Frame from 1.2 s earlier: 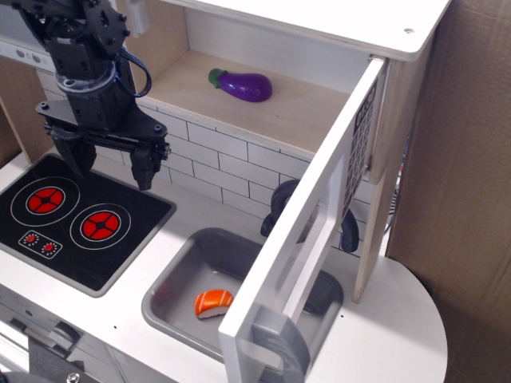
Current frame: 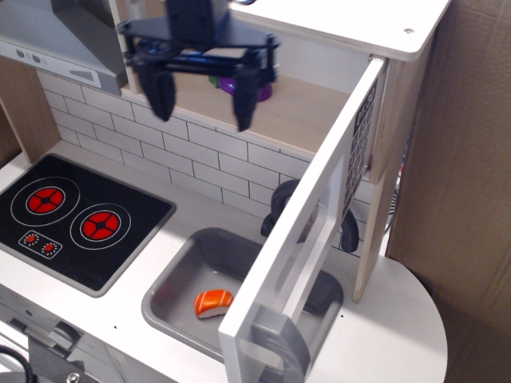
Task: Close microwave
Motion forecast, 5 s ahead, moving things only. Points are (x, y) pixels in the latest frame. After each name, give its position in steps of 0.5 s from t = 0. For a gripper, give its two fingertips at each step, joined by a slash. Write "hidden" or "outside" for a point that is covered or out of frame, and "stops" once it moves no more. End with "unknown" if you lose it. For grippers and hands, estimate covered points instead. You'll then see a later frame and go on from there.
white toy microwave door: (304, 233) (304, 233) (304, 233) (278, 219) (238, 187) (222, 164) (220, 156) (219, 153) (218, 146) (222, 122) (228, 103)
black robot gripper: (164, 120)/(243, 131) (229, 114)/(315, 124) (267, 140)/(353, 149) (252, 156)/(335, 166) (198, 151)/(278, 161) (151, 141)/(232, 150) (116, 136)/(203, 145) (149, 160)/(232, 164) (195, 183)/(268, 181) (188, 156)/(254, 158) (178, 130)/(239, 137)

